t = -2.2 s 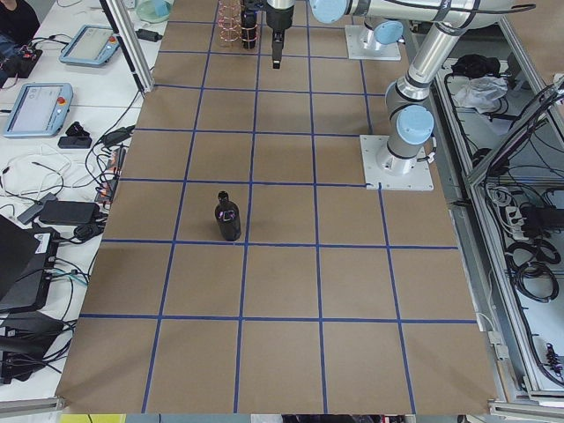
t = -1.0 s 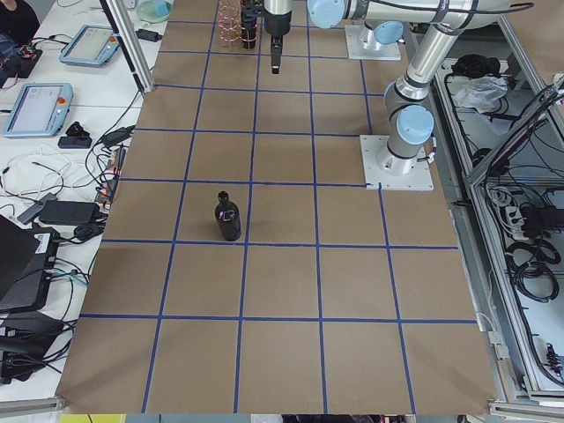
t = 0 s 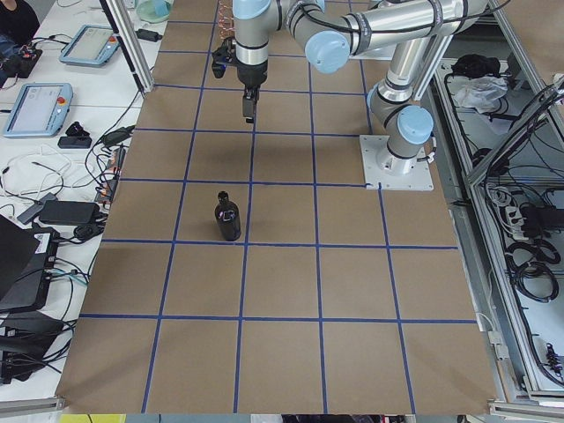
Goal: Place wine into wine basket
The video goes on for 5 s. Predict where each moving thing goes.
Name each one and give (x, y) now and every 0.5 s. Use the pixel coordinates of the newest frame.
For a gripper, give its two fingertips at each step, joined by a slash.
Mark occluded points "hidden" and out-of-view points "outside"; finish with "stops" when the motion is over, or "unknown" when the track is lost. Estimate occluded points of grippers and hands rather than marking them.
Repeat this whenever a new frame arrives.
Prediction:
dark wine bottle: (227, 218) (227, 218) (227, 218) (227, 218) (227, 218) (227, 218) (228, 218) (228, 209) (230, 179) (248, 141) (267, 103)
robot's left gripper: (250, 123)/(254, 102) (237, 161)/(243, 137) (229, 192)/(235, 167) (226, 204)/(233, 178) (223, 209)/(230, 186) (224, 211)/(229, 191) (224, 210)/(228, 197) (227, 207)/(229, 198) (223, 164)/(226, 156) (238, 116)/(240, 108) (265, 89)/(267, 82)

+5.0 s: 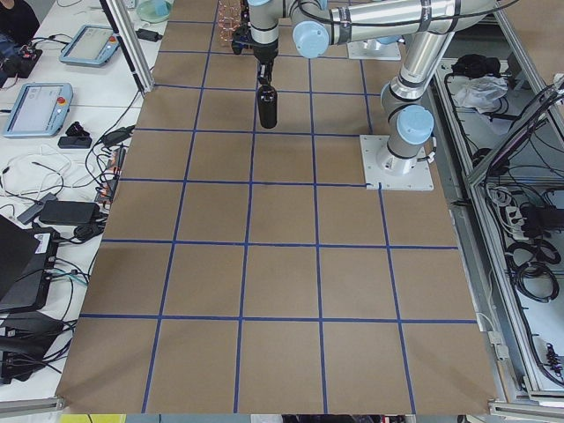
dark wine bottle: (267, 102) (278, 104) (288, 105) (293, 106) (293, 107) (293, 108) stops
robot's left gripper: (266, 89)/(267, 82) (284, 87)/(285, 81) (291, 92)/(292, 85) (292, 94)/(293, 88) (291, 94)/(292, 88) (291, 94)/(292, 88) (288, 96)/(291, 82) (284, 89)/(288, 71) (272, 101)/(275, 83) (267, 128)/(268, 107) (265, 148)/(268, 125)
robot's right gripper: outside outside outside outside outside outside outside outside (274, 3)/outside (281, 22)/(282, 8) (287, 50)/(290, 36)

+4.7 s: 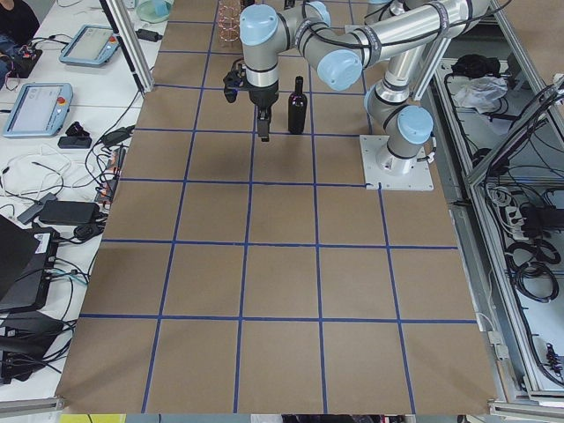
robot's left gripper: (266, 140)/(268, 118) (267, 153)/(269, 129) (268, 158)/(270, 134) (266, 159)/(268, 135) (265, 160)/(267, 136) (264, 163)/(266, 139) (264, 166)/(266, 142) (265, 168)/(267, 144) (265, 168)/(267, 144) (265, 167)/(267, 143) (264, 156)/(263, 133)
robot's right gripper: (285, 34)/(286, 20) (291, 62)/(295, 48) (298, 79)/(302, 65) (300, 91)/(303, 75) (301, 94)/(304, 80) (300, 93)/(302, 84) (299, 92)/(300, 85) (297, 93)/(300, 84) (297, 92)/(299, 86) (294, 81)/(295, 76) (288, 17)/(289, 12)

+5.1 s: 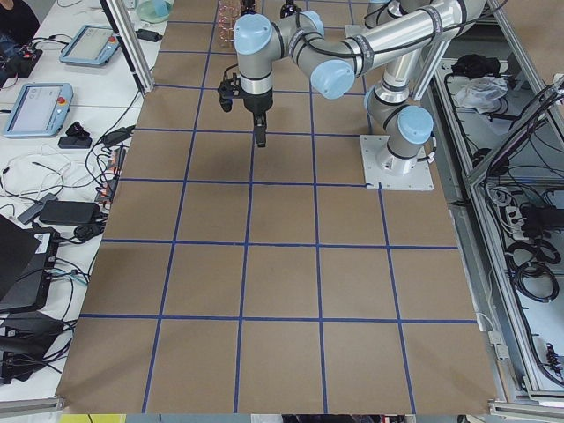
robot's left gripper: (262, 145)/(260, 123) (259, 110)/(258, 90) (260, 95)/(259, 75) (264, 82)/(265, 62) (271, 80)/(273, 61) (274, 82)/(276, 63) (274, 82)/(276, 64) (275, 83)/(276, 65) stops

